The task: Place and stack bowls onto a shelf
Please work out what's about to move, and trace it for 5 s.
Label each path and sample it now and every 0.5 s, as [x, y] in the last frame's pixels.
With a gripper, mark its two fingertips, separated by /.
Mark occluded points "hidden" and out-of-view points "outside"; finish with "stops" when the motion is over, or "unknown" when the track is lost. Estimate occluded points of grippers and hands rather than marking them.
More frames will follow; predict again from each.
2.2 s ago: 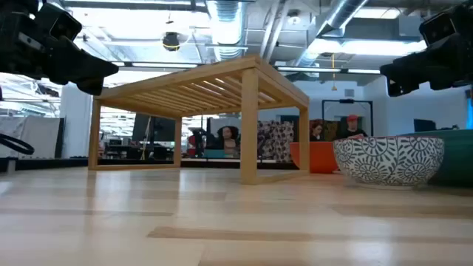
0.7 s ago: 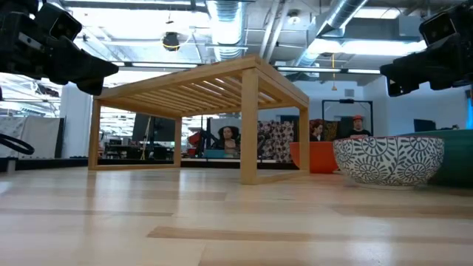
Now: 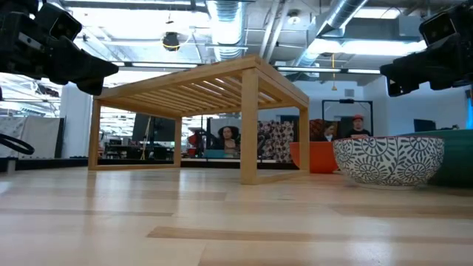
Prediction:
orange-red ribbed bowl: [317, 157] [317, 157] [317, 157] [317, 157] [317, 157] [317, 157] [317, 157] [314, 139] [297, 86] [254, 26] [247, 39]
robot's right gripper: [395, 66]/[382, 73] [386, 74]/[375, 76] outside outside [354, 46]/[360, 55] [349, 110]/[357, 115] [336, 143]/[346, 148] [336, 149]/[342, 151] [318, 87]/[318, 88] [265, 36]/[265, 37] [260, 56]/[261, 57]

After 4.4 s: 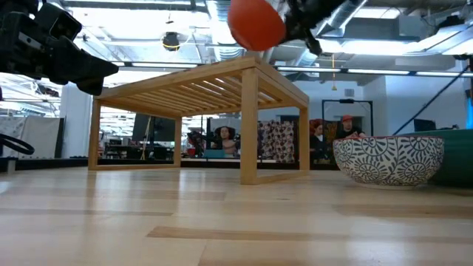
orange-red ribbed bowl: [256, 23] [248, 37] [241, 50] [238, 53] stops
robot's left gripper: [113, 67]/[113, 67] [113, 67]/[113, 67] [113, 67]/[113, 67] [113, 67]/[113, 67] [113, 67]/[113, 67] [113, 67]/[113, 67] [113, 67]/[113, 67] [122, 29]/[122, 29] outside outside outside
robot's right gripper: [271, 40]/[271, 41] [262, 53]/[263, 54] [258, 64]/[260, 66] [258, 63]/[261, 67] [263, 55]/[273, 67] [317, 37]/[325, 48] [338, 5]/[341, 22] [334, 4]/[337, 23] outside/[328, 17] [333, 17]/[340, 33] [387, 109]/[405, 109]

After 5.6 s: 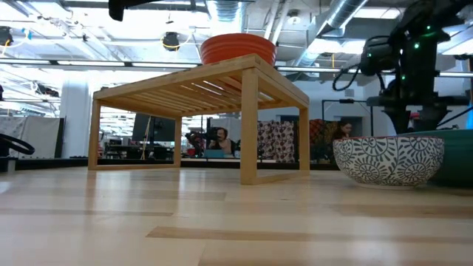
pink patterned bowl: hidden hidden hidden [364, 80] [354, 30] [331, 10] [292, 8] [240, 21] [202, 33] [188, 30] [171, 23]
robot's left gripper: outside outside outside outside outside outside outside [133, 14]/outside [133, 59]/[158, 31] [148, 57]/[156, 48] [149, 60]/[149, 59]
robot's right gripper: [402, 143]/[424, 143] [404, 159]/[423, 160] [406, 150]/[408, 151] [387, 96]/[388, 97] [359, 42]/[360, 43] [335, 34]/[335, 35] [321, 39]/[322, 41] [252, 56]/[253, 58] [239, 55]/[241, 57] [228, 50]/[230, 52] [229, 29]/[240, 43]

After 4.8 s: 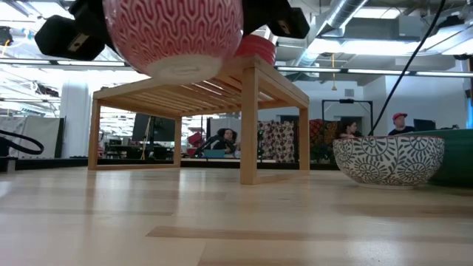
pink patterned bowl: [174, 27] [167, 17] [161, 7] [162, 21] [169, 57] [172, 74] stops
robot's left gripper: [146, 64]/[147, 63] [139, 42]/[139, 42] outside [153, 26]/[153, 26] [155, 74]/[156, 74] [159, 82]/[160, 82] [158, 86]/[159, 86] [160, 85]/[162, 84] [160, 82]/[161, 81] stops
robot's right gripper: [223, 39]/[231, 48] outside/[268, 15] outside outside outside outside outside outside outside stops

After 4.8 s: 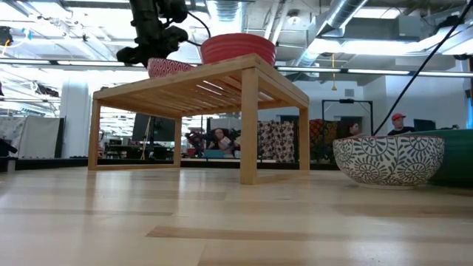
robot's left gripper: [159, 79]/[160, 79] [155, 82]/[162, 79] [161, 68]/[172, 63] [166, 26]/[176, 18] outside outside outside stops
robot's right gripper: outside outside outside outside outside [410, 14]/[415, 21] [395, 20]/[399, 32] [431, 73]/[433, 82] [450, 92]/[454, 102] [443, 133]/[448, 135] [454, 153]/[457, 152]

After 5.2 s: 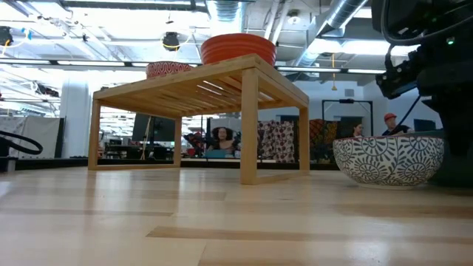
green ribbed bowl: [451, 157] [390, 80] [330, 2] [259, 22] [242, 35] [238, 43] stops
robot's right gripper: [457, 155]/[458, 154] [434, 91]/[434, 92] outside [251, 4]/[251, 5] [242, 34]/[242, 35] [240, 25]/[241, 29] [249, 10]/[250, 18] outside outside [434, 65]/[432, 72] [450, 111]/[460, 119]

